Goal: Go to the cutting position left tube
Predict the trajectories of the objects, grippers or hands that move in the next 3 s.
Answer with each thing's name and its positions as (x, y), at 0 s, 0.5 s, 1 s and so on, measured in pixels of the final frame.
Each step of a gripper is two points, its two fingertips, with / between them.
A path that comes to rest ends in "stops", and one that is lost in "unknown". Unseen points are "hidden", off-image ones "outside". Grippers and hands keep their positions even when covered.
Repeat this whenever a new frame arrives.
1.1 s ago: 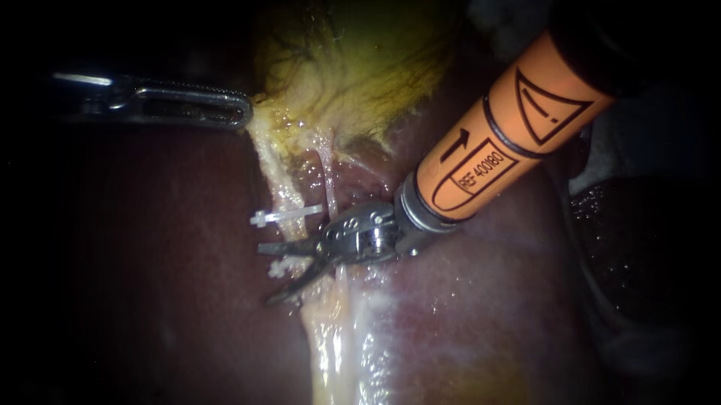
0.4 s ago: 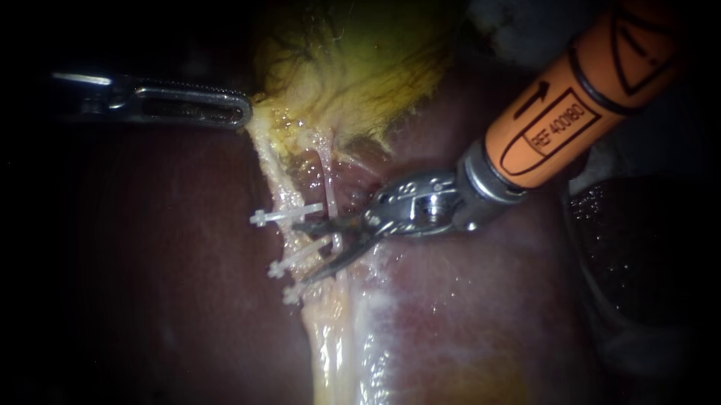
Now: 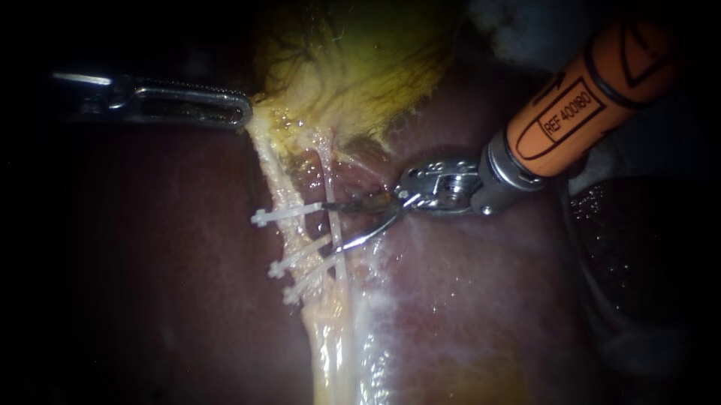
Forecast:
cream-colored tube with white clips: (293, 227) (293, 227) (290, 227) (292, 227) (292, 227) (284, 228) (276, 223)
right gripper: (321, 205)/(332, 253) (319, 211)/(330, 249) (303, 217)/(315, 242) (294, 221)/(305, 239) (259, 243)/(267, 277) (224, 245)/(250, 285) (207, 231)/(235, 276)

